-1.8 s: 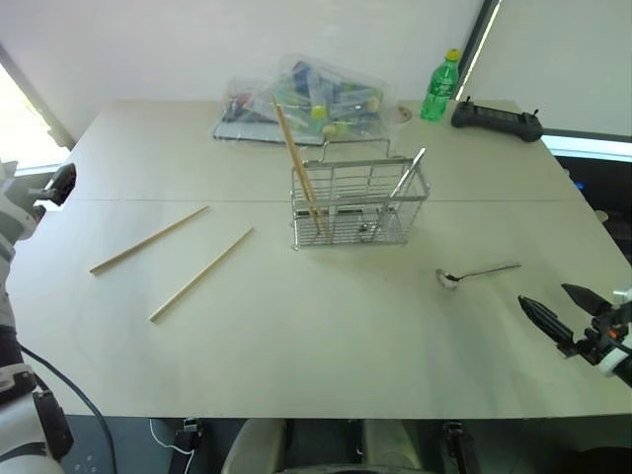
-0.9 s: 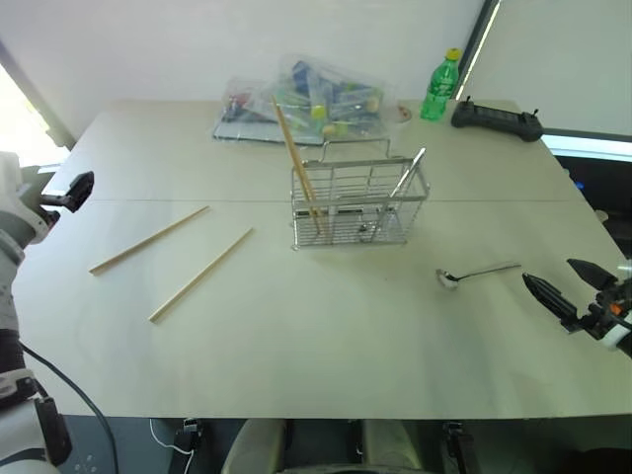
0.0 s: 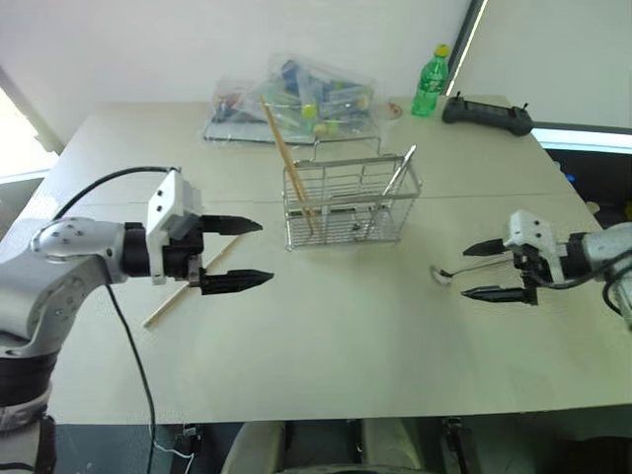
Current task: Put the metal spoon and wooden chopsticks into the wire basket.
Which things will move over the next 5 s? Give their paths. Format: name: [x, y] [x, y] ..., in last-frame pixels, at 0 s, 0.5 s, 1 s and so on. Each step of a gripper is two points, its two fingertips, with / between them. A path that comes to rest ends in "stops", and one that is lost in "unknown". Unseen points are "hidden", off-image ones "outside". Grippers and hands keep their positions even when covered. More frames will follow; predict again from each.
metal spoon: [467, 269] [467, 269] [465, 267] [463, 266] [463, 270] [434, 164] [395, 95] [387, 164] [388, 182] stops
left gripper: [275, 275]/[264, 228] [279, 284]/[269, 233] [283, 292]/[276, 240] [283, 285]/[277, 232] [281, 267]/[274, 215] [286, 242]/[276, 190] [293, 222]/[281, 171] [295, 214]/[277, 164] [291, 203]/[273, 153] [213, 140]/[187, 98] [177, 155]/[150, 120]
right gripper: [460, 293]/[462, 253] [461, 290]/[462, 253] [459, 283]/[461, 253] [458, 272]/[459, 260] [453, 271]/[454, 267] [424, 169]/[427, 164] [389, 101]/[394, 97] [373, 110]/[403, 97] [397, 103]/[437, 83] [412, 205]/[428, 163] [401, 269]/[409, 216]

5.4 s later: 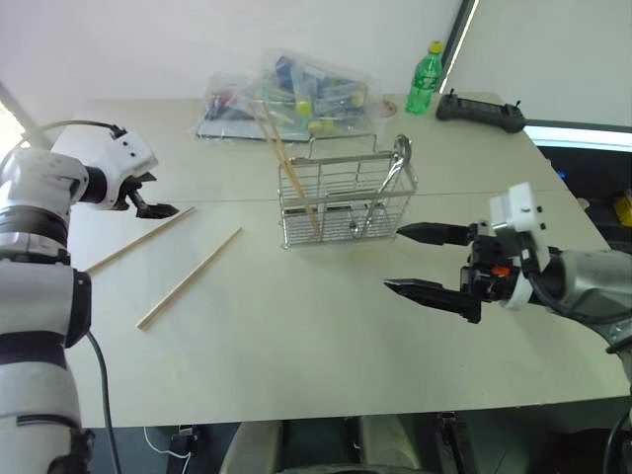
wooden chopstick: [135, 242] [136, 242] [141, 241] [146, 239] [144, 239] [145, 240] [146, 245] [153, 143] [209, 48] [276, 76] [296, 146]
left gripper: [180, 211]/[156, 179] [185, 219]/[159, 194] [189, 223]/[165, 203] [190, 226]/[170, 208] [188, 224]/[173, 209] [186, 224]/[174, 211] [185, 218]/[181, 214] [168, 99]/[164, 98] [199, 0]/[194, 0] [277, 4]/[273, 1] [314, 25]/[282, 22]
right gripper: [383, 282]/[396, 231] [392, 278]/[411, 229] [396, 266]/[417, 218] [399, 251]/[421, 206] [401, 246]/[425, 203] [402, 242]/[427, 200] [405, 239]/[431, 199] [405, 242]/[433, 203] [401, 241]/[429, 205] [398, 237]/[427, 202] [400, 233]/[430, 199]

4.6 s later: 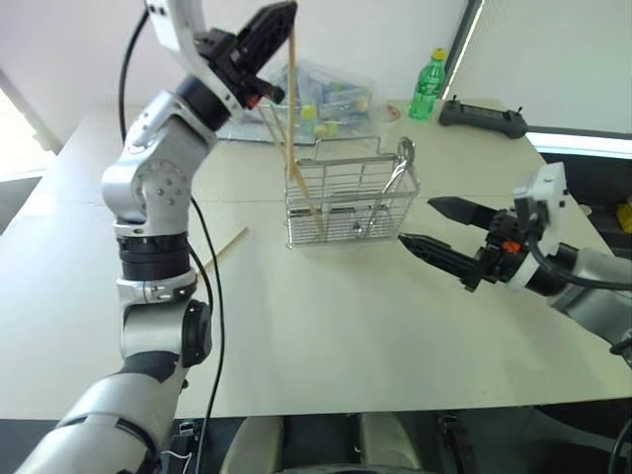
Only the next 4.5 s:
wooden chopstick: [291, 87] [297, 168] stops
wooden chopstick: [196, 275] [199, 275] [198, 275] [198, 275] [197, 274] [199, 274] [204, 197] [219, 64] [300, 64] [303, 168]
left gripper: [297, 5]/[293, 2] [320, 32]/[278, 29] [274, 100]/[238, 87] [227, 169]/[199, 145] [240, 224]/[218, 200] [246, 242]/[233, 226] [229, 167]/[223, 160] [204, 64]/[201, 60] [282, 0]/[278, 0] [339, 56]/[293, 41]
right gripper: [398, 236]/[427, 201] [401, 232]/[432, 199] [396, 234]/[425, 202] [390, 237]/[419, 206] [382, 276]/[408, 239] [379, 304]/[401, 260] [382, 307]/[402, 262] [386, 303]/[407, 258] [390, 289]/[410, 246] [392, 279]/[416, 239]

